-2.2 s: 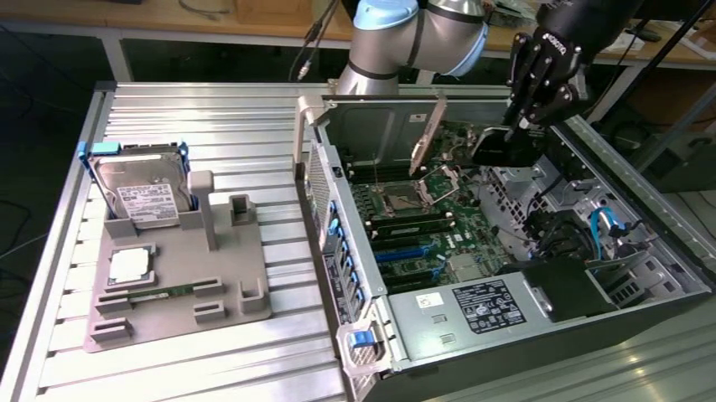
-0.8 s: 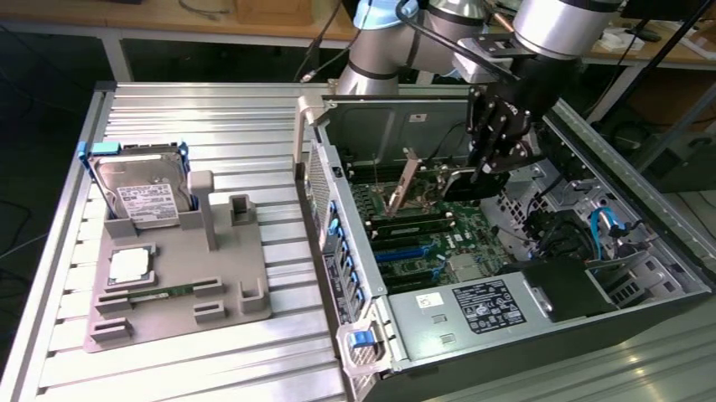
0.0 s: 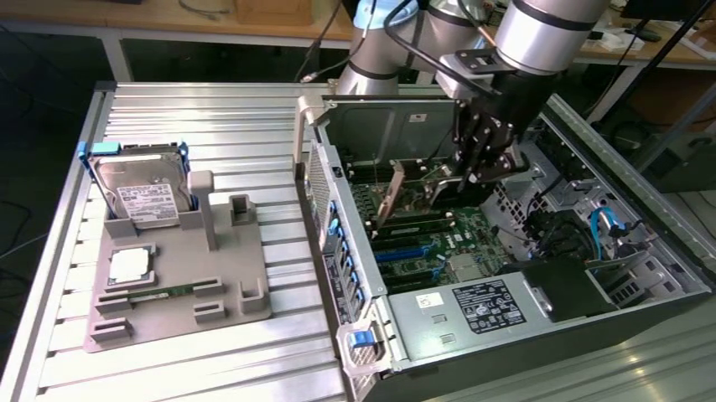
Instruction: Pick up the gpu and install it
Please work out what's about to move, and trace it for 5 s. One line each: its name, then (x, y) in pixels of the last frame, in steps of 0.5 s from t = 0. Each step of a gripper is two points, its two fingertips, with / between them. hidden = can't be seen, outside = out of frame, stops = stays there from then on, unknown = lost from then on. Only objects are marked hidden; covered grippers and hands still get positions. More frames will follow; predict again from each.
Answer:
graphics card with metal bracket: (442, 197) (438, 204) (433, 209) (428, 214) (423, 218) (421, 221) (420, 224) (420, 227) (416, 229) (414, 231) (411, 233)
gripper: (460, 177)/(465, 186) (457, 183)/(462, 193) (454, 188)/(459, 198) (445, 192)/(450, 202) (441, 196)/(446, 206) (441, 200)/(446, 210) (440, 204)/(445, 214) (439, 208)/(444, 218) (435, 210)/(440, 220) (430, 214)/(435, 223) (426, 215)/(431, 225)

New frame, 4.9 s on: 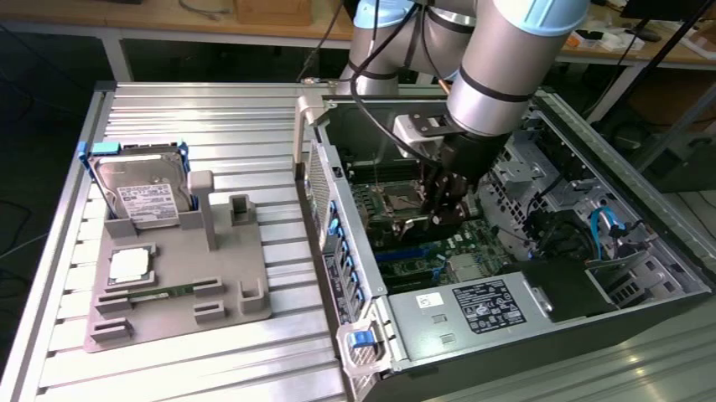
gripper: (427, 215)/(432, 225) (425, 217)/(430, 227) (425, 220)/(430, 230) (424, 221)/(429, 231) (423, 222)/(427, 232) (423, 224)/(427, 234) (421, 224)/(426, 234) stops

